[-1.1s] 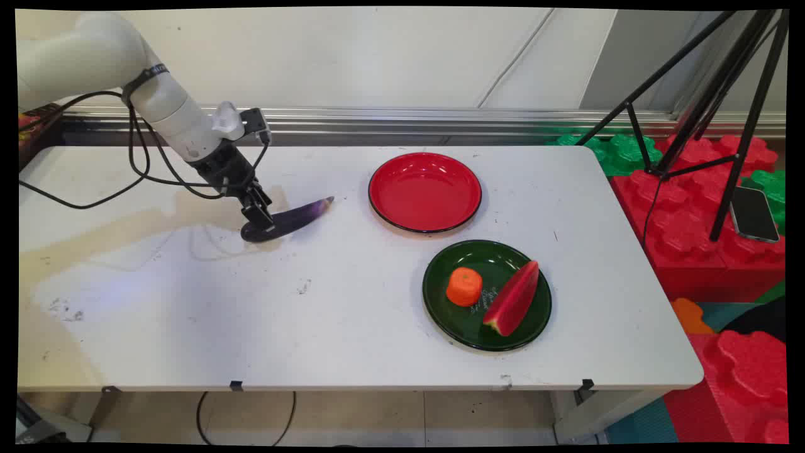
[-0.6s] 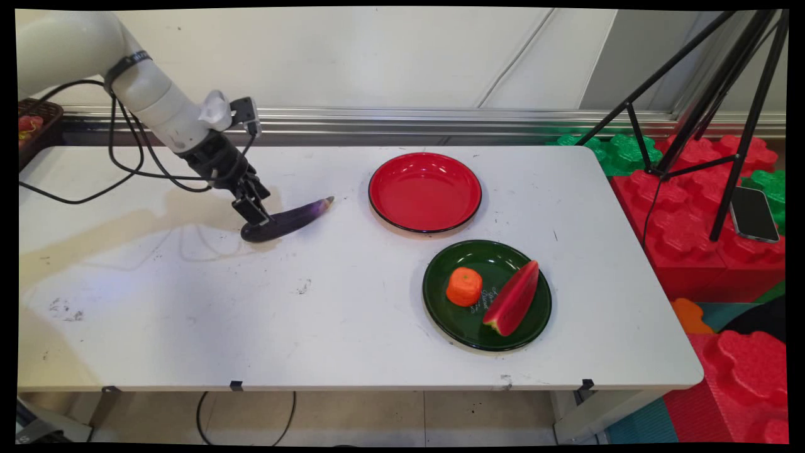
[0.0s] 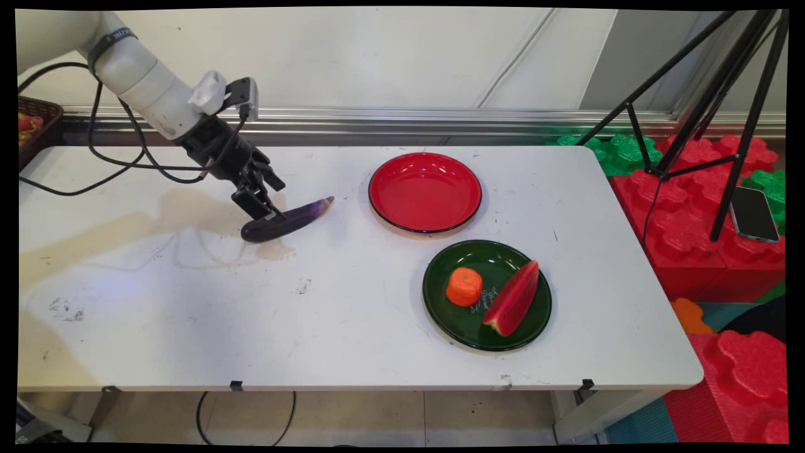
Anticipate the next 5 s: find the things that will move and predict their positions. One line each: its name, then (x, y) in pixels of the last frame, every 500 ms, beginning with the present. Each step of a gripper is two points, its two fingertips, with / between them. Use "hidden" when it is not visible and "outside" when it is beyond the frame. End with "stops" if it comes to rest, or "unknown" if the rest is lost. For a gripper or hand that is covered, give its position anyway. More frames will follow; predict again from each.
gripper: (275, 215)/(282, 186) (302, 223)/(309, 185) (327, 225)/(335, 182) (331, 221)/(341, 177) (352, 235)/(363, 190) (383, 256)/(392, 211) (414, 278)/(421, 232) (435, 296)/(443, 252) (452, 304)/(458, 260) (462, 302)/(466, 267) (468, 300)/(471, 268)

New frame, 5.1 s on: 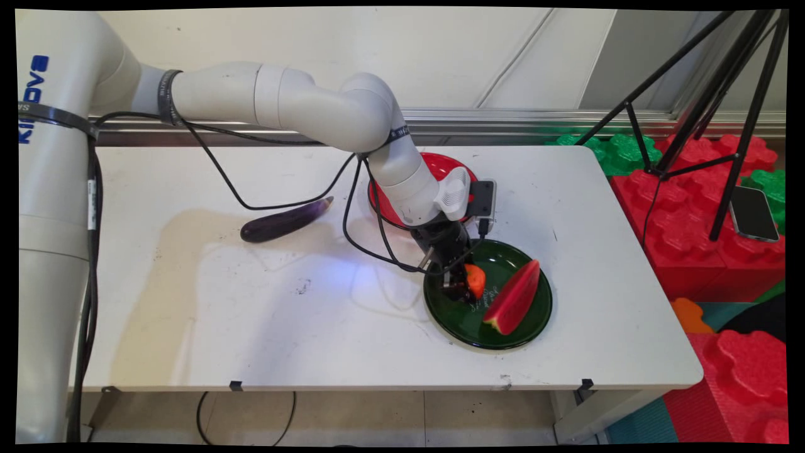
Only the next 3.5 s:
orange tangerine: (468, 283) (461, 268) (450, 252) (420, 227) (379, 216) (344, 219) (325, 230) (326, 248)
gripper: (469, 299)/(472, 268) (461, 283)/(464, 253) (450, 266)/(454, 236) (422, 242)/(426, 213) (382, 231)/(385, 202) (347, 233)/(350, 205) (328, 243)/(331, 217) (329, 256)/(331, 231)

